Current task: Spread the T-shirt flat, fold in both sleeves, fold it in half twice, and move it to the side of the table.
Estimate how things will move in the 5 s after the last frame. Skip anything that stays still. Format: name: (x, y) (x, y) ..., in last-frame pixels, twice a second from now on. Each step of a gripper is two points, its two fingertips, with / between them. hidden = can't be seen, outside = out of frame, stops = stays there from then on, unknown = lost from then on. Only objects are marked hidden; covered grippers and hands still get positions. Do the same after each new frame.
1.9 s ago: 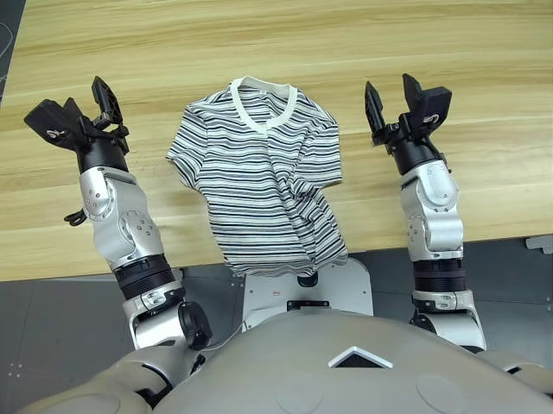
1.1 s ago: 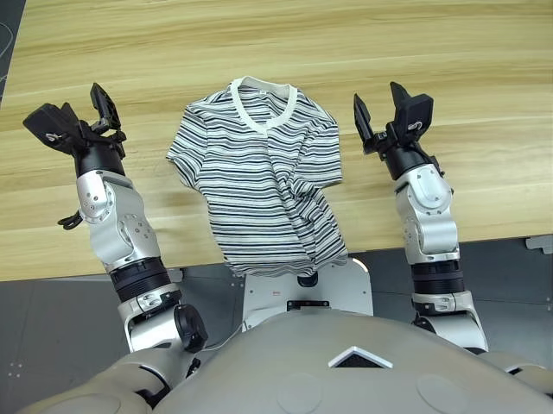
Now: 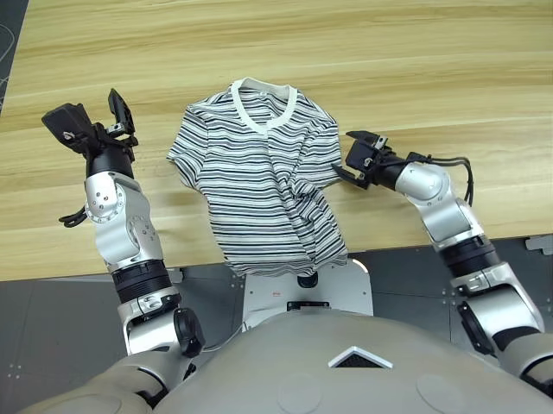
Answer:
black and white striped T-shirt: (264, 176) (313, 171) (325, 169) (320, 166) (315, 156) (311, 147) (311, 148) (311, 149) (310, 151) (308, 154) (307, 159)
left gripper: (80, 104)/(112, 88) (82, 100)/(114, 84) (197, 119)/(225, 140) (219, 116)/(240, 149) (222, 79)/(244, 116) (227, 58)/(251, 98) (234, 124)/(249, 162) (242, 191)/(247, 226) (233, 205)/(237, 238) (226, 197)/(232, 232) (221, 173)/(232, 214)
right gripper: (332, 165)/(346, 133) (392, 118)/(400, 95) (395, 102)/(402, 78) (393, 101)/(401, 77) (395, 64)/(404, 38) (392, 44)/(402, 22) (370, 127)/(379, 133) (347, 211)/(355, 244) (352, 209)/(359, 241) (366, 212)/(373, 243) (385, 218)/(392, 249)

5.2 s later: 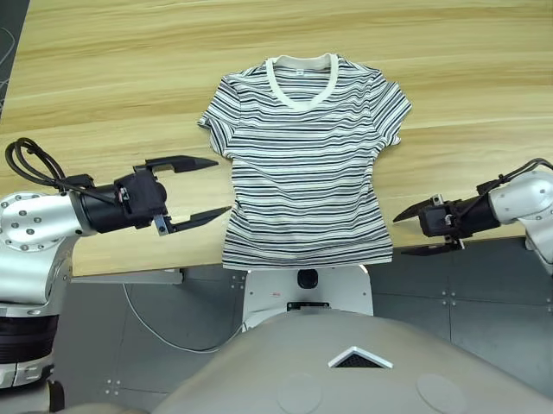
left gripper: (219, 163)/(232, 207) (232, 147)/(239, 183) (154, 52)/(192, 75) (191, 120)/(215, 121) (203, 120)/(218, 120) (215, 109)/(228, 110) (228, 99)/(238, 101) (249, 101)/(257, 103) (277, 110)/(285, 111) (265, 77)/(283, 78) (210, 49)/(227, 49)
right gripper: (393, 221)/(400, 252) (366, 173)/(365, 209) (361, 92)/(390, 54) (342, 107)/(373, 74) (333, 100)/(366, 66) (329, 105)/(362, 72) (324, 111)/(357, 78) (320, 114)/(353, 83) (327, 106)/(361, 79) (371, 75)/(406, 65) (407, 97)/(433, 101)

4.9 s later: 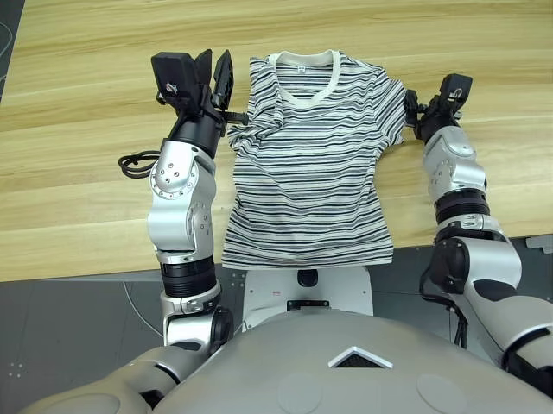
black and white striped T-shirt: (311, 162) (311, 162) (312, 162) (327, 158) (334, 157) (330, 159) (330, 159) (330, 159) (330, 160) (331, 163) (333, 175)
left gripper: (210, 49)/(227, 50) (211, 47)/(228, 46) (208, 47)/(226, 46) (203, 47)/(220, 45) (198, 47)/(214, 44) (196, 47)/(213, 44) (202, 63)/(217, 67) (231, 138)/(236, 165) (254, 188)/(253, 209) (271, 233)/(265, 248) (264, 257)/(260, 265)
right gripper: (409, 96)/(435, 100) (402, 103)/(426, 105) (407, 105)/(419, 106) (428, 96)/(435, 95) (392, 82)/(399, 80) (342, 94)/(351, 90) (330, 89)/(342, 91) (368, 174)/(365, 215) (376, 205)/(381, 238) (384, 234)/(395, 258) (392, 258)/(398, 268)

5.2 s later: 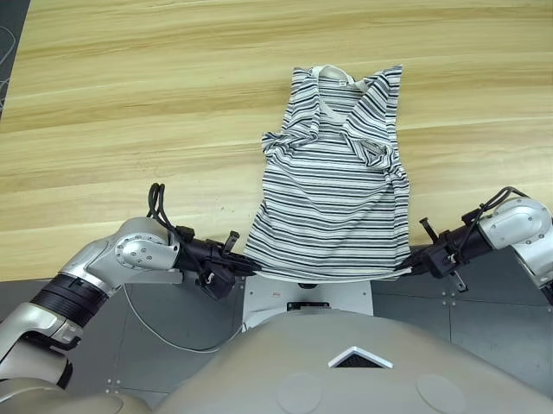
black and white striped T-shirt: (334, 180) (333, 166) (334, 147) (335, 129) (337, 115) (340, 115) (343, 115) (344, 115) (344, 116) (373, 129) (392, 131)
left gripper: (262, 267)/(257, 272) (265, 198)/(264, 204) (273, 103)/(277, 110) (266, 72)/(271, 78) (257, 44)/(264, 48) (240, 26)/(253, 30) (224, 8)/(241, 12) (237, 51)/(250, 61) (270, 134)/(273, 154) (362, 179)/(359, 189) (426, 185)/(419, 197)
right gripper: (395, 267)/(399, 273) (390, 214)/(395, 214) (385, 146)/(389, 139) (398, 111)/(403, 105) (410, 81)/(416, 76) (410, 70)/(420, 67) (411, 59)/(425, 59) (404, 39)/(422, 34) (391, 12)/(415, 0) (422, 0)/(452, 0) outside

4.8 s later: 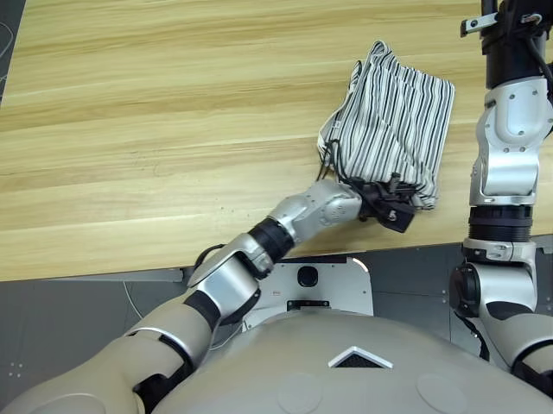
black and white striped T-shirt: (391, 130) (393, 131) (393, 131) (393, 131) (392, 131) (391, 130) (387, 130) (379, 130) (370, 144) (361, 157) (362, 152)
left gripper: (426, 185)/(420, 195) (427, 185)/(418, 199) (319, 94)/(313, 125) (305, 145)/(289, 168) (333, 149)/(317, 172) (360, 153)/(345, 175) (353, 148)/(344, 163) (333, 152)/(328, 158) (328, 160)/(324, 165) (323, 168)/(320, 173) (334, 141)/(332, 146)
right gripper: outside outside (475, 74)/(506, 41) (460, 154)/(462, 184) (440, 159)/(445, 185) (421, 163)/(428, 186) (410, 178)/(416, 188) (397, 175)/(404, 180) (393, 183)/(397, 184) (388, 190)/(391, 187) (393, 168)/(396, 163)

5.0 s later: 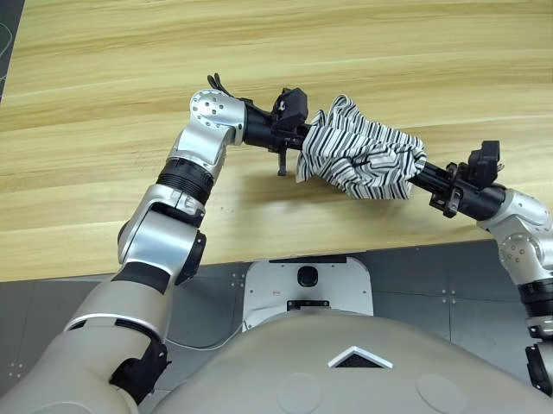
black and white striped T-shirt: (362, 152) (368, 136) (367, 123) (362, 112) (356, 101) (358, 96) (359, 91) (366, 88) (386, 111) (376, 160) (355, 184)
left gripper: (334, 141)/(332, 146) (344, 110)/(344, 116) (346, 89)/(348, 97) (342, 72)/(348, 85) (338, 56)/(347, 72) (331, 44)/(346, 59) (324, 33)/(344, 46) (308, 17)/(335, 27) (277, 1)/(310, 22) (304, 56)/(318, 105) (346, 135)/(338, 181)
right gripper: (393, 168)/(396, 163) (397, 160)/(400, 155) (388, 158)/(396, 148) (370, 159)/(387, 143) (353, 160)/(378, 137) (354, 136)/(377, 120) (356, 112)/(376, 103) (364, 94)/(381, 90) (396, 124)/(407, 116) (395, 174)/(404, 164) (374, 195)/(380, 185)

